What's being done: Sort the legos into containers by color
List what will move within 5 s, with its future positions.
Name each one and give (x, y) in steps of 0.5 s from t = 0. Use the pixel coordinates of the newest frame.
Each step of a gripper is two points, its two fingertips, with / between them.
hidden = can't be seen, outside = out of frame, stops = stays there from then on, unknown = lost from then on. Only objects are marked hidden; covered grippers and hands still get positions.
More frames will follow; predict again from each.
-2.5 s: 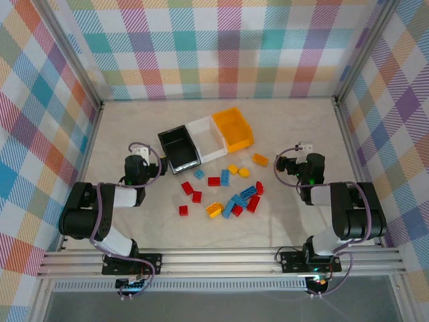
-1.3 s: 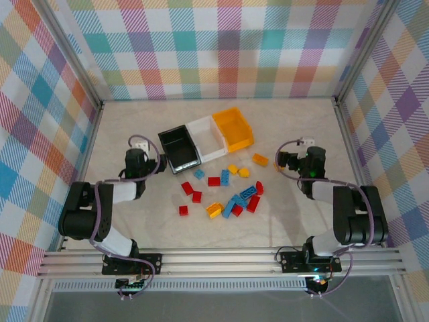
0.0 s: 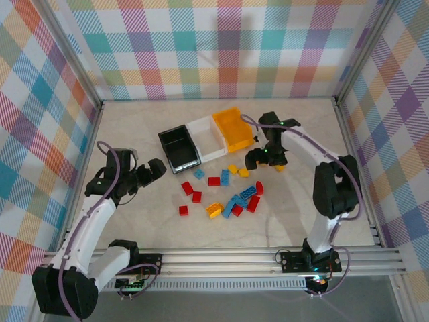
long yellow brick: (260, 160) (260, 160) (260, 160) (260, 160) (262, 160) (264, 159) (264, 157) (261, 155) (250, 151) (234, 144) (217, 138)
robot's left gripper: (143, 181)/(162, 168) (143, 184)/(162, 171) (144, 183)/(163, 170) (145, 183)/(164, 170) (145, 183)/(164, 169) (145, 183)/(164, 169) (145, 184)/(163, 169) (146, 182)/(164, 168) (154, 180)/(171, 166) stops
robot's right gripper: (252, 168)/(272, 165) (252, 165)/(269, 160) (253, 159)/(269, 155) (252, 161)/(267, 157) (252, 162)/(264, 160) (258, 160)/(266, 159) (259, 159)/(266, 158) (256, 155)/(263, 155) (251, 150)/(258, 151) (235, 137)/(241, 138) (212, 137)/(219, 138)

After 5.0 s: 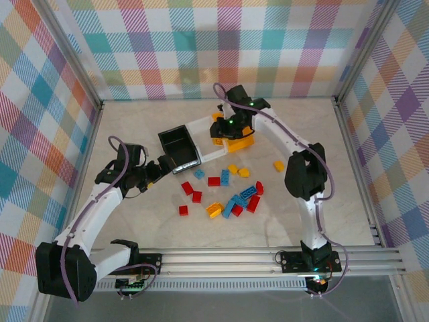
long yellow brick: (217, 138) (210, 144) (203, 143) stops
long yellow brick: (216, 211) (216, 211) (216, 211) (216, 211) (216, 211) (216, 211) (216, 211) hidden hidden (212, 166) (217, 156)
yellow brick: (212, 208) (212, 208) (212, 208) (212, 208) (212, 208) hidden hidden hidden hidden (208, 166) (213, 157)
robot's left gripper: (155, 180)/(173, 166) (154, 184)/(172, 171) (151, 188)/(170, 174) (156, 189)/(176, 177) (199, 191)/(218, 196) (209, 203)/(222, 213) (207, 203)/(219, 212) (208, 207)/(216, 213) (210, 206)/(216, 210) (208, 179)/(213, 179) (212, 159)/(216, 156)
robot's right gripper: (212, 137)/(218, 138) (206, 144)/(212, 144) (200, 142)/(210, 142) (214, 144)/(227, 144) (266, 167)/(280, 171) (263, 165)/(278, 170) (263, 165)/(278, 170) (263, 164)/(277, 169) (261, 164)/(275, 170) (243, 161)/(254, 168) (228, 151)/(234, 158)

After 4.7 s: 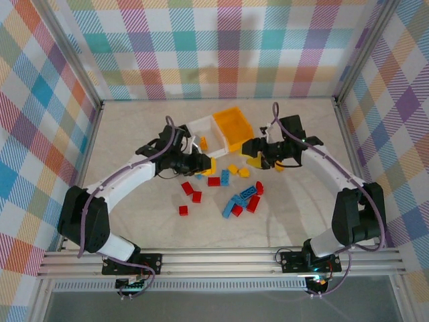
long yellow brick: (212, 166) (219, 151) (220, 147) (220, 152) (218, 158) (217, 164) (216, 169) stops
yellow brick: (208, 166) (215, 152) (215, 148) (214, 151) (211, 148) (207, 145) (204, 143) hidden (211, 141) (214, 145) (214, 145)
robot's left gripper: (207, 169)/(212, 167) (214, 155)/(217, 152) (215, 151)/(218, 147) (214, 155)/(217, 151) (212, 155)/(215, 150) (208, 161)/(212, 157) (202, 140)/(208, 138) (206, 136)/(212, 135) (205, 139)/(214, 138) (202, 134)/(218, 132) (188, 153)/(208, 150)
robot's right gripper: (238, 154)/(246, 162) (223, 153)/(228, 159) (220, 149)/(224, 155) (221, 154)/(225, 160) (221, 156)/(225, 163) (230, 157)/(237, 164) (234, 166)/(244, 172) (240, 171)/(252, 175) (242, 171)/(255, 174) (239, 168)/(253, 170) (239, 172)/(252, 172)

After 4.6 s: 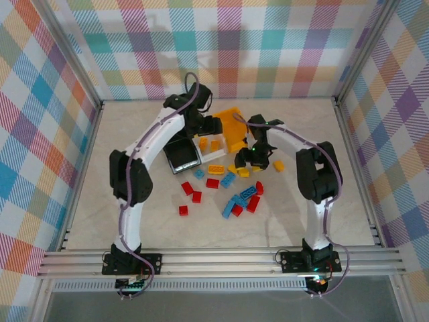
small yellow brick: (244, 172) (246, 172) (247, 172) (228, 156) (209, 142) (205, 150) stops
robot's left gripper: (201, 135)/(218, 133) (185, 157)/(206, 154) (180, 164)/(204, 159) (170, 169)/(193, 162) (165, 179)/(188, 172) (167, 180)/(190, 173) (179, 177)/(201, 171) (180, 176)/(202, 170) (179, 178)/(201, 172) (179, 180)/(201, 174) (179, 182)/(201, 176)
robot's right gripper: (239, 169)/(252, 170) (239, 172)/(251, 172) (242, 172)/(248, 171) (227, 147)/(234, 147) (205, 137)/(211, 138) (204, 136)/(214, 137) (267, 152)/(283, 156) (270, 165)/(286, 165) (272, 163)/(287, 163) (271, 165)/(283, 165) (274, 169)/(281, 169)

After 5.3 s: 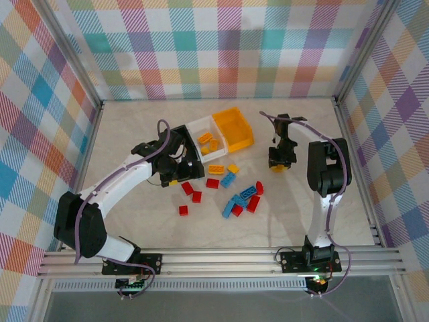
small yellow brick: (278, 167) (236, 146) (207, 140) (204, 145) stops
small red brick: (183, 211) (183, 211) (183, 211) (183, 211) (182, 211) (180, 204) (180, 169) (181, 154) (185, 151) stops
robot's left gripper: (178, 182)/(201, 176) (161, 187)/(183, 177) (166, 196)/(185, 187) (174, 207)/(191, 203) (177, 211)/(190, 209) (179, 210)/(186, 209) (176, 168)/(183, 166) (180, 150)/(186, 149) (175, 150)/(189, 147) (169, 155)/(186, 150) (172, 169)/(189, 162)
robot's right gripper: (273, 168)/(279, 169) (216, 137)/(222, 138) (203, 136)/(211, 139) (207, 138)/(218, 142) (225, 163)/(237, 165) (229, 169)/(240, 172) (242, 187)/(256, 189) (253, 192)/(267, 193) (256, 185)/(268, 186) (255, 184)/(263, 185) (258, 184)/(262, 184)

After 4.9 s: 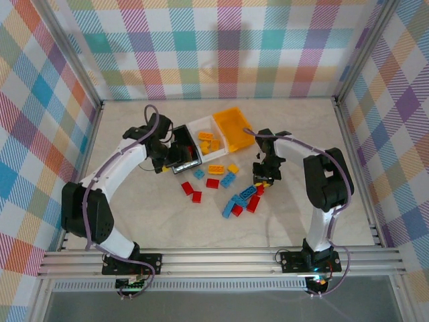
rounded red brick: (260, 189) (237, 155) (203, 152) (176, 150) stops
long red brick: (187, 188) (187, 188) (187, 188) (187, 188) (187, 188) (186, 189) (184, 191) (182, 176) (181, 151) (180, 143) (182, 145)
long blue brick: (248, 193) (239, 184) stops
robot's left gripper: (170, 168)/(188, 162) (168, 169)/(185, 160) (154, 182)/(172, 171) (150, 191)/(168, 180) (167, 197)/(189, 187) (177, 189)/(194, 180) (179, 191)/(192, 185) (181, 190)/(187, 187) (182, 148)/(187, 146) (175, 141)/(180, 139) (173, 143)/(187, 138)
robot's right gripper: (258, 185)/(262, 186) (236, 151)/(239, 152) (191, 136)/(194, 138) (180, 133)/(186, 137) (215, 155)/(224, 157) (231, 173)/(240, 175) (231, 173)/(240, 175) (231, 173)/(240, 175) (247, 197)/(259, 199) (247, 201)/(260, 203) (246, 203)/(259, 205)

